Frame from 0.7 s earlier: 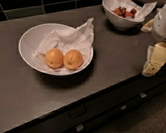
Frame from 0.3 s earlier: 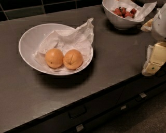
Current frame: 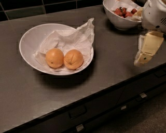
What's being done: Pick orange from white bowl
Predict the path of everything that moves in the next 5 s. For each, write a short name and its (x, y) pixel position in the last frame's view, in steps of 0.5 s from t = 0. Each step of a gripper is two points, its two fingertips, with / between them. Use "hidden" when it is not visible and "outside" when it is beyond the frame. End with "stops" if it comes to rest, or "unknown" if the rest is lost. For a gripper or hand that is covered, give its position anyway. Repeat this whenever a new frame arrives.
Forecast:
robot gripper: (137, 65)/(132, 18) (121, 56)/(112, 13) (114, 54)/(103, 12) (109, 54)/(100, 15) (101, 53)/(93, 19) (97, 53)/(87, 22) (98, 54)/(87, 19) (90, 56)/(80, 27) (83, 58)/(75, 33) (79, 61)/(71, 38) (78, 65)/(71, 40)

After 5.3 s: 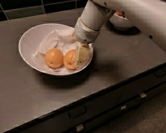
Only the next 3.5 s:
robot gripper: (77, 66)/(71, 41) (77, 67)/(71, 43) (77, 69)/(72, 44) (77, 69)/(73, 45) (77, 69)/(72, 46) (77, 67)/(73, 49) stops

